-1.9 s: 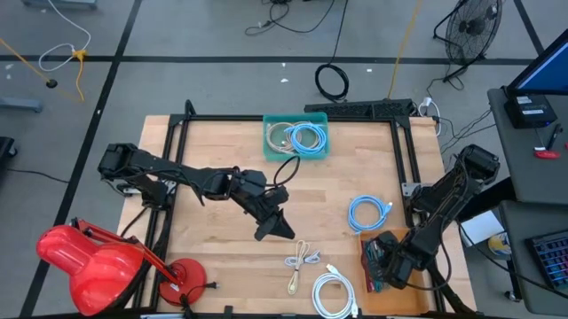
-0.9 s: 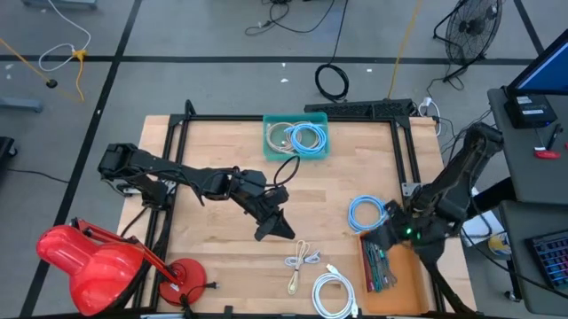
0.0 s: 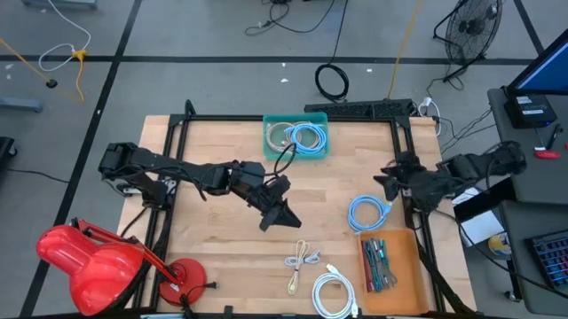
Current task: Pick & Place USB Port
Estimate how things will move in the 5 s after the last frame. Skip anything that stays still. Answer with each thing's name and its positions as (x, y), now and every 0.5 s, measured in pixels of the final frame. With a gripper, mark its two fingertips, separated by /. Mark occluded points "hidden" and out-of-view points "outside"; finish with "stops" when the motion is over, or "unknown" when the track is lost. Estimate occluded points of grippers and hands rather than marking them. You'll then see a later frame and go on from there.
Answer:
coiled blue cable: (367, 214) (367, 214) (367, 214) (354, 210) (358, 218) (365, 229) (373, 240) (368, 218) (362, 207) (360, 201) (359, 200)
robot's left gripper: (300, 225)/(300, 227) (301, 225)/(300, 226) (298, 236)/(297, 238) (300, 229)/(300, 231) (302, 218)/(302, 219) (290, 206)/(289, 207) (302, 187)/(302, 190) (327, 169)/(328, 179) (331, 168)/(334, 187) (326, 174)/(326, 195) (332, 163)/(337, 184)
robot's right gripper: (373, 177)/(380, 171) (368, 205)/(373, 196) (370, 209)/(375, 200) (365, 204)/(366, 202) (334, 182)/(335, 181) (333, 203)/(333, 201) (358, 234)/(357, 233) (345, 213)/(344, 212) (345, 210)/(343, 210) (341, 200)/(339, 200) (338, 198)/(336, 198)

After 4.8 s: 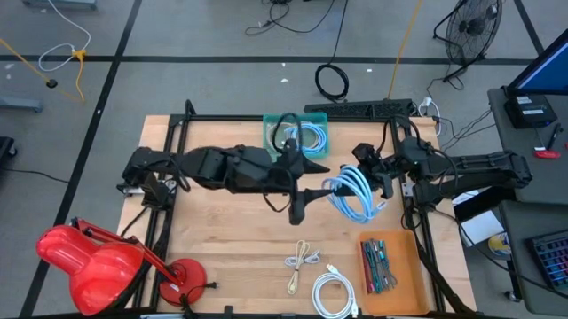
coiled blue cable: (353, 195) (368, 208) (376, 215) (373, 215) (370, 215) (367, 216) (369, 214) (365, 230) (285, 172) (282, 142) (288, 125)
robot's left gripper: (330, 170)/(334, 190) (340, 165)/(343, 185) (350, 174)/(351, 194) (351, 187)/(348, 207) (352, 184)/(351, 205) (357, 187)/(355, 207) (355, 198)/(355, 200) (350, 211)/(350, 213) (274, 167)/(275, 169) (283, 136)/(284, 137) (284, 112)/(285, 112)
robot's right gripper: (336, 193)/(335, 193) (348, 213)/(346, 213) (353, 221)/(351, 221) (352, 221)/(350, 221) (349, 219)/(348, 218) (345, 219)/(344, 219) (348, 221)/(346, 221) (355, 218)/(347, 217) (345, 204)/(338, 204) (342, 202)/(335, 201) (337, 208)/(332, 206)

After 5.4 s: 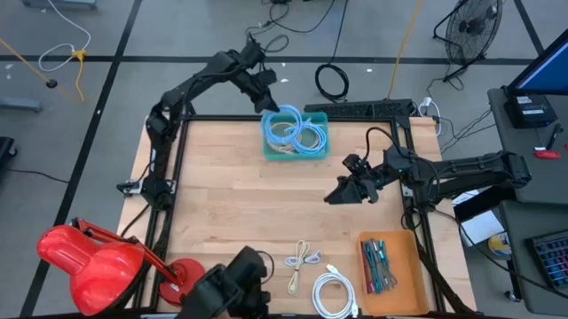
coiled blue cable: (282, 124) (284, 139) (281, 134) stops
robot's left gripper: (279, 111)/(279, 112) (282, 126)/(282, 127) (279, 121)/(279, 121) (280, 134)/(280, 134) (276, 126)/(276, 127) (280, 120)/(281, 123) (286, 121)/(286, 124) (294, 170)/(293, 173) (318, 216)/(319, 221) (311, 267)/(314, 271) (301, 278)/(304, 282)
robot's right gripper: (330, 202)/(326, 201) (324, 191)/(321, 190) (323, 188)/(320, 186) (323, 187)/(320, 187) (323, 187)/(320, 186) (323, 188)/(320, 187) (323, 188)/(320, 187) (328, 199)/(324, 198) (360, 237)/(354, 237) (374, 254)/(367, 253) (373, 260)/(366, 258)

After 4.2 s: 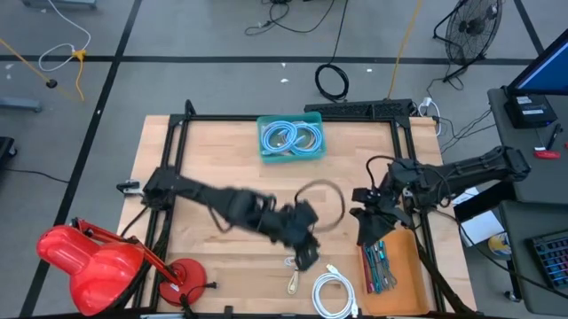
robot's left gripper: (318, 240)/(320, 244) (308, 272)/(311, 277) (296, 278)/(300, 282) (293, 272)/(296, 275) (296, 264)/(299, 268) (296, 274)/(300, 277) (293, 271)/(294, 272) (289, 273)/(289, 273) (299, 276)/(301, 278) (292, 268)/(297, 273) (289, 268)/(295, 274)
robot's right gripper: (367, 246)/(360, 245) (375, 257)/(368, 256) (371, 260)/(364, 257) (371, 260)/(364, 257) (370, 259)/(363, 257) stops

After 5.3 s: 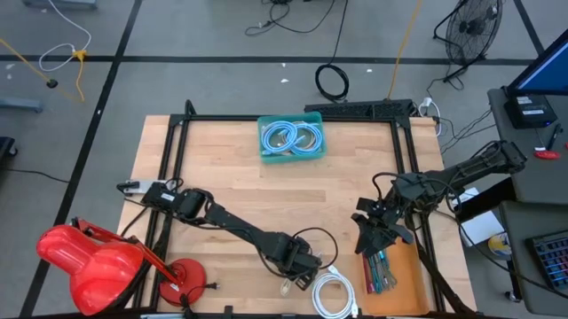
bundled cream cable: (296, 269) (300, 256) (305, 234) (317, 188) (321, 184) (322, 191) (326, 191) stops
robot's left gripper: (290, 270)/(294, 274) (296, 278)/(296, 278) (304, 231)/(305, 231) (318, 188)/(318, 188) (322, 188)/(322, 188) (318, 193)/(318, 193) (324, 198)/(324, 198) (320, 193)/(320, 193) (320, 194)/(320, 194) (326, 200)/(326, 200) (327, 198)/(327, 198)
robot's right gripper: (366, 257)/(358, 254) (362, 255)/(355, 252) (342, 232)/(337, 228) (335, 193)/(331, 188) (327, 196)/(325, 190) (326, 192)/(324, 186) stops

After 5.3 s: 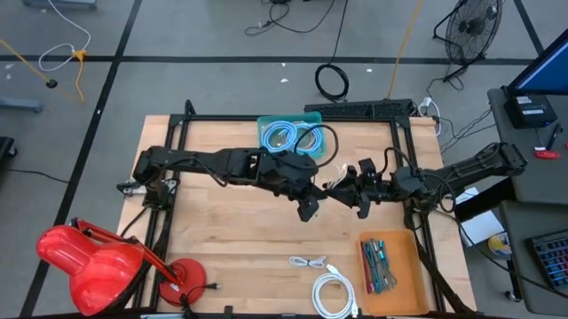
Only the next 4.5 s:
bundled cream cable: (328, 190) (328, 192) (328, 197) (373, 252) (400, 265) (401, 265) (401, 266) (399, 267) stops
robot's left gripper: (326, 196)/(326, 196) (325, 198)/(325, 198) (293, 172)/(294, 174) (284, 179)/(285, 180) (286, 183)/(287, 185) stops
robot's right gripper: (324, 190)/(323, 186) (324, 189)/(324, 188) (323, 193)/(323, 193) (364, 252)/(364, 252) (397, 263)/(397, 263) (399, 262)/(399, 262) (399, 264)/(399, 264) (395, 264)/(395, 264) stops

